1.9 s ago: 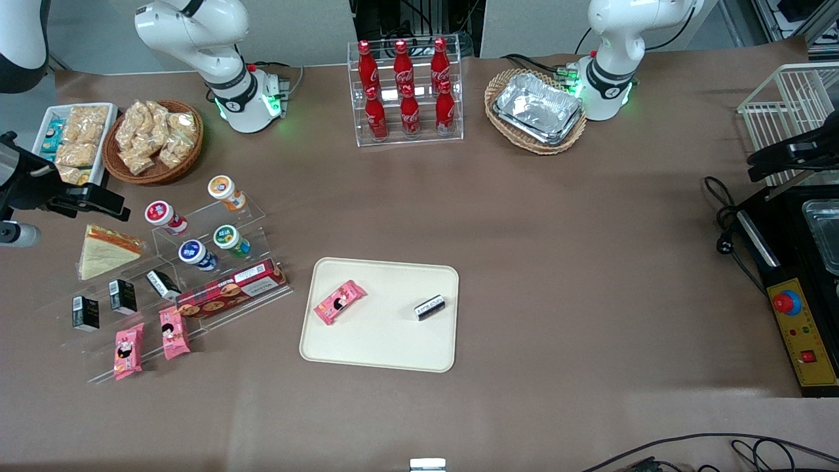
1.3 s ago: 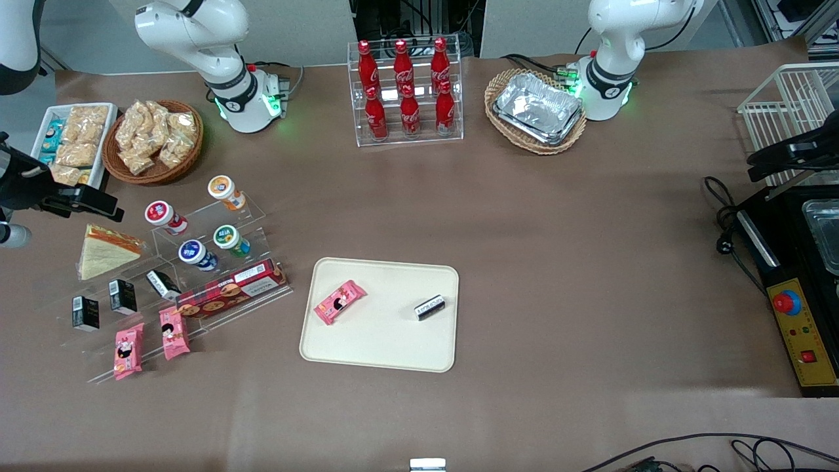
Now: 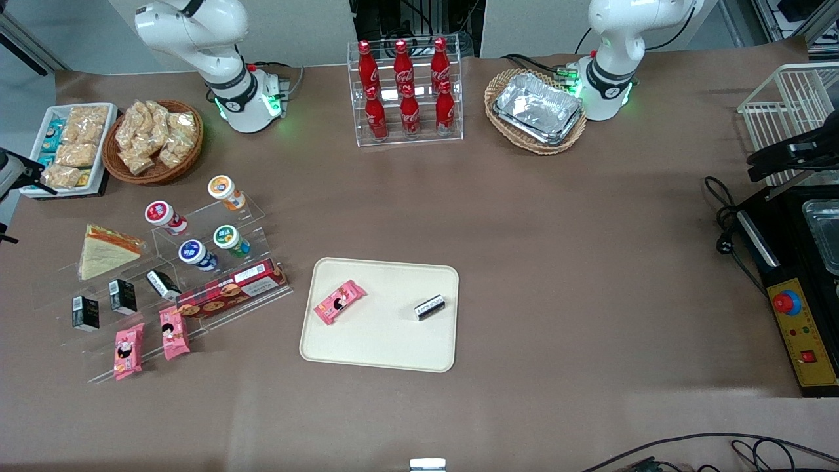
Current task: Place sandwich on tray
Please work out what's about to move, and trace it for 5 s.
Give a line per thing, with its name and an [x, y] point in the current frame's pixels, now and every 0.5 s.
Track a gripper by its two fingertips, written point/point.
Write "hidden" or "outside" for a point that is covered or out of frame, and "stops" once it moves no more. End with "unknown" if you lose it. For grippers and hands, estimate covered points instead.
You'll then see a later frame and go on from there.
wrapped triangular sandwich: [107, 250] [107, 250] [107, 250] [107, 250] [107, 250] [107, 251] [107, 254] [106, 258] [107, 264] [127, 274] [198, 297]
gripper: [17, 238]/[52, 194] [18, 254]/[34, 207] [22, 257]/[27, 213] [38, 259]/[43, 218] [59, 258]/[64, 221] [74, 262]/[81, 228] [84, 266]/[91, 235] [92, 262]/[95, 249] [79, 262]/[81, 255] [103, 273]/[106, 266] [180, 295]/[182, 289]

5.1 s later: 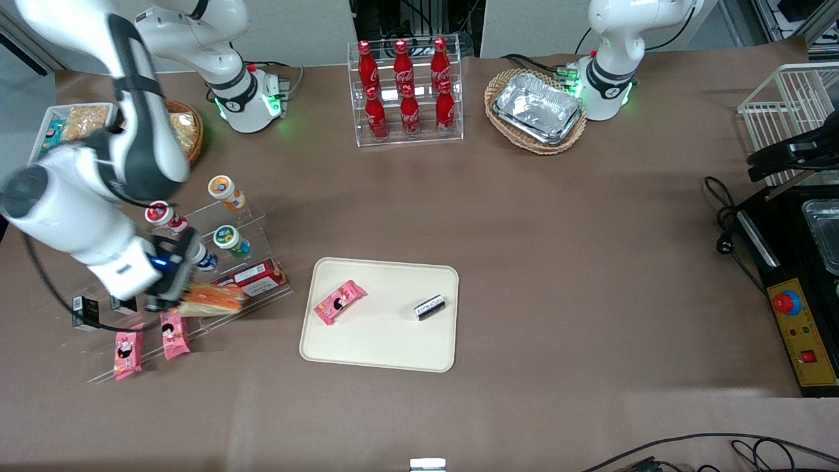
wrapped triangular sandwich: [208, 300] [290, 316] [330, 321] [370, 326] [376, 329] stops
gripper: [192, 299]/[195, 293] [280, 316]/[282, 311] [348, 315]/[350, 309] [369, 323]/[372, 318] [372, 331]/[376, 322] [363, 345]/[379, 314] [351, 331]/[370, 295] [298, 274]/[324, 234] [160, 208]/[201, 168] [78, 179]/[125, 144] [71, 205]/[124, 192]

